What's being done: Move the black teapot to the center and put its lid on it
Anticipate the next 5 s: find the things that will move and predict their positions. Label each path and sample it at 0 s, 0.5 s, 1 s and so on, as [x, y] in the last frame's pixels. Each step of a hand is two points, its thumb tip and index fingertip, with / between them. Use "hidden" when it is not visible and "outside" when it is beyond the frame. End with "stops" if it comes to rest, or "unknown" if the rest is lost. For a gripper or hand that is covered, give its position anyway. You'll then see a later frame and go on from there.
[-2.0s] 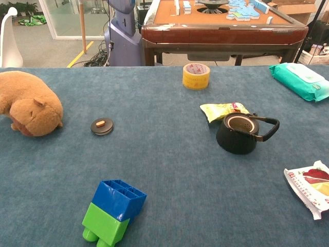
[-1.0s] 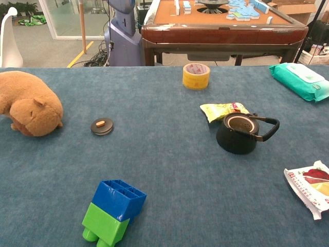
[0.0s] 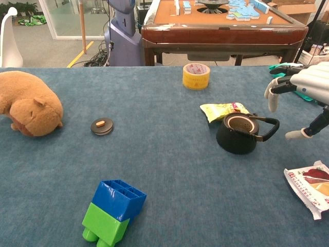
black teapot: [239, 132] [239, 132] [238, 131] [234, 130] [212, 131] [176, 117] [162, 111] [152, 108] [148, 105] stops
right robot hand: [287, 136]/[273, 110] [266, 138]/[256, 117] [257, 124]/[254, 120] [249, 118]/[246, 113] [222, 93]/[220, 91] [179, 79]/[178, 78] [158, 76]/[158, 73] [148, 77]/[149, 73] [144, 78]/[145, 72] [143, 82]/[140, 72] [145, 88]/[134, 52]

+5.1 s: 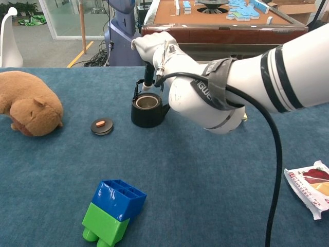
right robot hand: [145, 89]/[133, 48] [172, 73]/[162, 30] [226, 57]/[224, 16] outside outside outside outside outside outside outside outside
left robot hand: outside outside outside [8, 67]/[21, 40] [46, 91]/[67, 65] [73, 112]/[93, 91] [85, 126]/[103, 104] [91, 132]/[108, 111] [95, 137]/[111, 117] [97, 136]/[110, 118] [98, 135]/[110, 118]

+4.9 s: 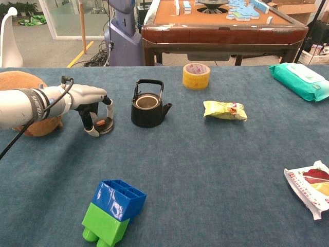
round black teapot lid: [103, 126] [99, 120] [104, 105] [122, 88] [141, 89] [146, 93] [146, 97] [146, 98] [147, 100] [145, 102] [145, 103]
left robot hand: [98, 135]/[110, 118] [95, 130]/[107, 112] [100, 115]/[112, 97] [118, 99]/[131, 80] [137, 100]/[149, 81] [142, 103]/[153, 86] [142, 106]/[152, 89] [143, 108]/[153, 91] [143, 107]/[155, 89] [139, 108]/[150, 92] [138, 100]/[149, 86]

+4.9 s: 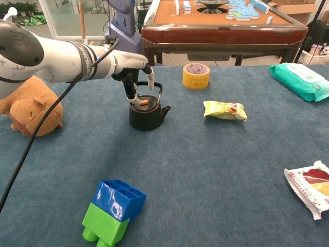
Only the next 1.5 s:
left robot hand: [140, 103]/[152, 89] [126, 89]/[139, 73] [59, 69]/[71, 49] outside

